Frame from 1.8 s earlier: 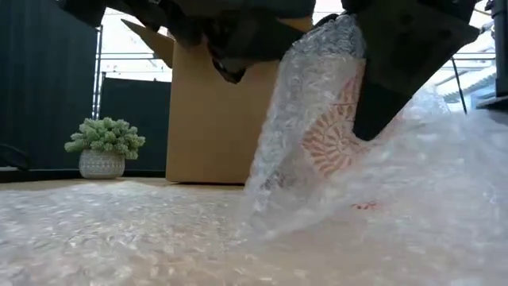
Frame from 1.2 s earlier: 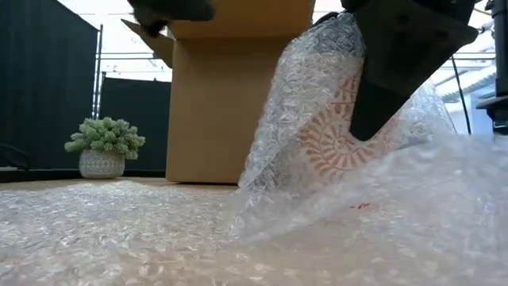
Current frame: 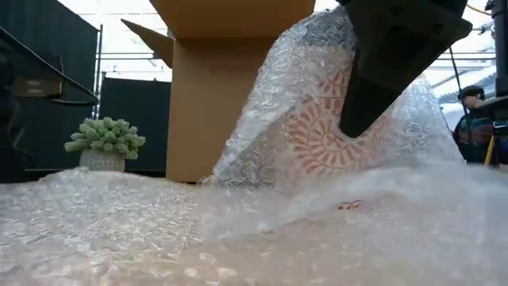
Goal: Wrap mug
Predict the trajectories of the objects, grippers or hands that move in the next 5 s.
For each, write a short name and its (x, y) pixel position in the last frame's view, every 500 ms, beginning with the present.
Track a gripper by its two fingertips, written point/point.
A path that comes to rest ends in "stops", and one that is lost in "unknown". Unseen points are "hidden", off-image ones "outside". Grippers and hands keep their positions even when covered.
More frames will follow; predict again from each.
white mug with orange pattern: (331, 133) (322, 129) (311, 124) (302, 119) (314, 127) stops
clear bubble wrap sheet: (282, 187) (258, 175) (218, 147) (214, 143) (226, 143) (234, 143) stops
left gripper: (20, 189)/(36, 183) (60, 126)/(70, 118) outside outside outside outside outside outside outside outside outside
right gripper: (350, 137)/(344, 124) (339, 131)/(335, 119) (325, 128)/(323, 116) (311, 122)/(310, 110) (303, 116)/(308, 103) outside outside outside (356, 40)/(342, 27) (330, 54)/(328, 38) outside

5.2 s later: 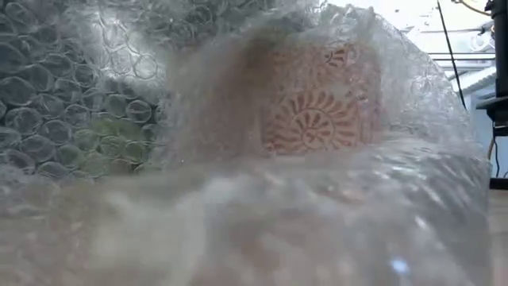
right gripper: outside (350, 75)/(336, 57) (332, 101)/(326, 85) (330, 108)/(326, 91) (331, 107)/(327, 91) (330, 106)/(326, 91) (329, 105)/(325, 90) (329, 105)/(325, 90) (329, 105)/(325, 90) (328, 104)/(324, 88) (324, 102)/(321, 87)

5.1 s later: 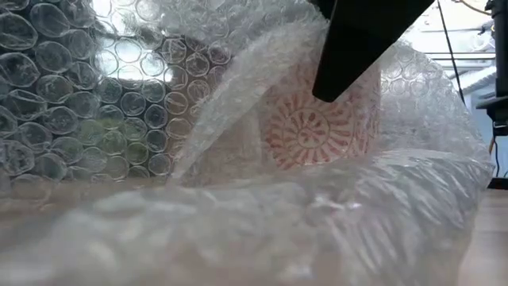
white mug with orange pattern: (316, 130) (316, 130) (319, 130) (323, 130) (326, 130) (351, 128) hidden hidden (369, 127) (347, 130) (327, 127)
clear bubble wrap sheet: (238, 143) (238, 143) (242, 143) (245, 143) (248, 143) (259, 130) (338, 119) (354, 114) (366, 115) (372, 122) (357, 112)
left gripper: outside outside outside outside (306, 42)/(298, 46) (306, 49)/(298, 53) (293, 58)/(282, 62) (271, 53)/(256, 57) (203, 103)/(190, 102) (201, 99)/(194, 94) (229, 94)/(219, 91)
right gripper: (324, 102)/(321, 87) (323, 101)/(320, 86) outside outside outside (370, 101)/(352, 79) (418, 135)/(396, 111) (394, 149)/(383, 122) (436, 148)/(418, 123) (445, 144)/(425, 120) (419, 111)/(400, 92)

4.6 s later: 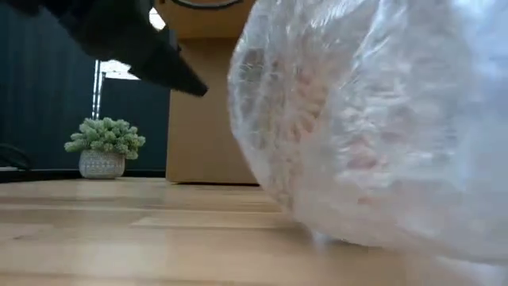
white mug with orange pattern: (341, 131) (324, 126) (307, 120) (302, 126) (284, 137) (286, 140) (284, 140) stops
clear bubble wrap sheet: (373, 123) (353, 110) (333, 96) (341, 105) (337, 121) (333, 123) (331, 123) (330, 123) (332, 135) (290, 139) (310, 138)
left gripper: (204, 95)/(198, 89) (236, 94)/(224, 92) (268, 92)/(249, 95) (278, 91)/(258, 99) (250, 64)/(226, 75) (266, 36)/(250, 48) (256, 52)/(243, 61) (254, 56)/(242, 64) stops
right gripper: (444, 143)/(425, 119) (412, 103)/(394, 85) (380, 64)/(363, 51) (381, 54)/(345, 32) (365, 71)/(353, 52) outside outside outside outside outside outside

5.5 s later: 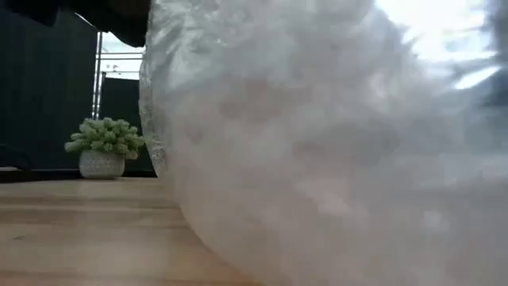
white mug with orange pattern: (282, 135) (282, 133) (282, 133) (283, 132) (284, 130) (287, 129) (287, 129) (288, 129) (300, 128) (314, 127) (325, 126)
clear bubble wrap sheet: (329, 137) (321, 139) (327, 139) (332, 131) (336, 122) (339, 121) (340, 121) (338, 121) (338, 118) (338, 114) (335, 110)
left gripper: (256, 59)/(244, 67) (256, 59)/(244, 67) (256, 60)/(244, 68) (249, 56)/(238, 64) (243, 52)/(233, 60) (242, 50)/(232, 58) (245, 49)/(235, 57) (247, 51)/(237, 58) (256, 51)/(245, 59) (266, 51)/(255, 59) (274, 52)/(264, 60)
right gripper: outside outside (429, 99)/(448, 99) outside outside outside outside (480, 107)/(496, 103) outside outside outside

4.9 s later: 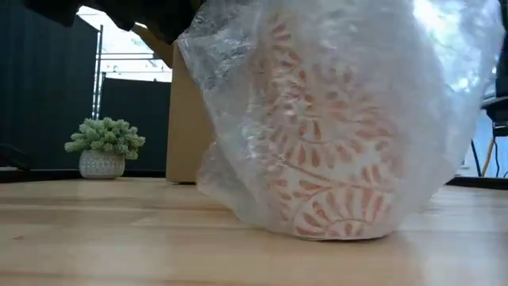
white mug with orange pattern: (325, 126) (330, 123) (306, 127) (305, 127) (322, 128) (322, 128) (317, 127) (314, 127) (328, 128) (343, 131) (344, 132)
clear bubble wrap sheet: (337, 111) (332, 107) (308, 111) (304, 113) (319, 115) (340, 113) (341, 113) (344, 114) (352, 115) (358, 117) (360, 119)
left gripper: (274, 52)/(264, 60) (276, 52)/(266, 60) (282, 28)/(266, 36) (269, 41)/(253, 49) (284, 56)/(271, 64) (284, 57)/(271, 65) (287, 45)/(273, 55) (294, 43)/(275, 54) (306, 68)/(283, 82) (307, 76)/(291, 86) (308, 78)/(292, 87)
right gripper: outside outside (369, 36)/(381, 28) (366, 36)/(378, 28) outside outside outside (301, 80)/(331, 59) (303, 93)/(325, 70) outside outside

